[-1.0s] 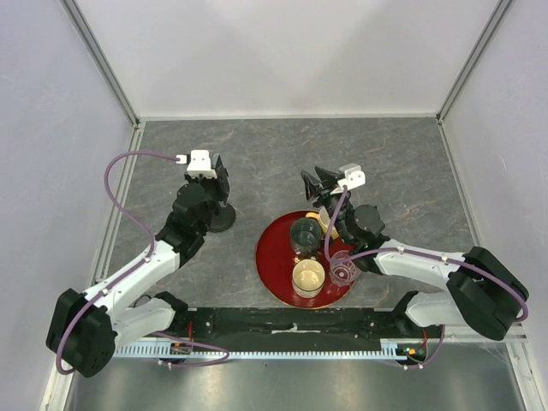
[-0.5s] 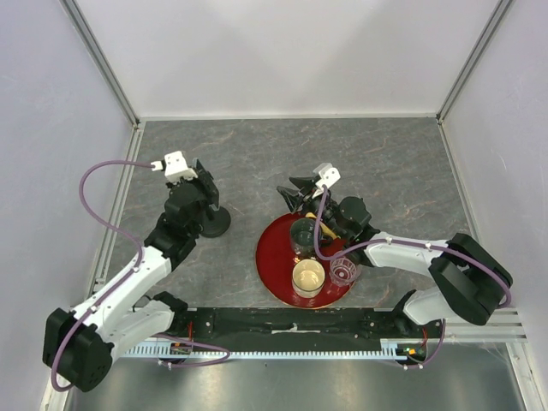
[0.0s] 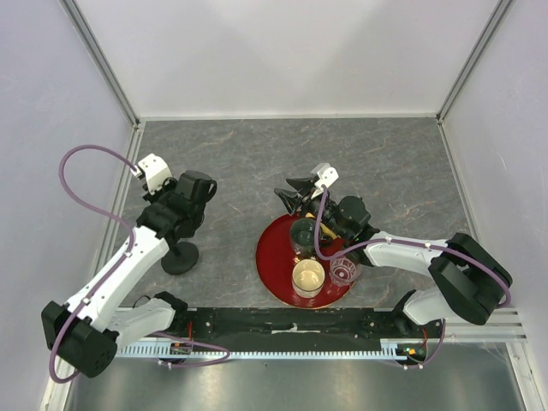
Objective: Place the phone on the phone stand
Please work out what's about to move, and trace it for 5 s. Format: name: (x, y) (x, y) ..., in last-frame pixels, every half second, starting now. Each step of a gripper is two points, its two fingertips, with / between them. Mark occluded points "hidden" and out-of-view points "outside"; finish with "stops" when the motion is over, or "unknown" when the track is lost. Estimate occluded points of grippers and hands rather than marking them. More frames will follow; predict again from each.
dark phone: hidden hidden (111, 216) (101, 217) (110, 216) (110, 219) hidden hidden hidden hidden (147, 226)
black phone stand with round base: (172, 242) (160, 249) (148, 255) (139, 259) (142, 259) (143, 259) (149, 260) (152, 257) (155, 256) stops
robot's left gripper: (156, 195)/(157, 194) (121, 210)/(121, 208) (107, 216)/(108, 215) (98, 217)/(99, 216) (107, 216)/(108, 215) (109, 221)/(109, 219) (114, 239)/(118, 225) (117, 248)/(127, 221) (118, 244)/(134, 215) (129, 234)/(139, 218) (139, 227)/(143, 220)

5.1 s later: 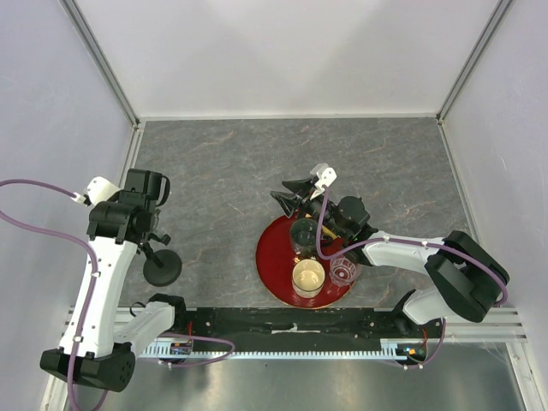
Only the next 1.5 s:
robot's left gripper: (141, 225)/(142, 223) (138, 225)/(138, 224) (128, 234)/(143, 206) (127, 184)/(143, 157)
robot's right gripper: (272, 192)/(282, 182) (272, 192)/(282, 182) (272, 193)/(282, 184) (308, 165)/(328, 160)

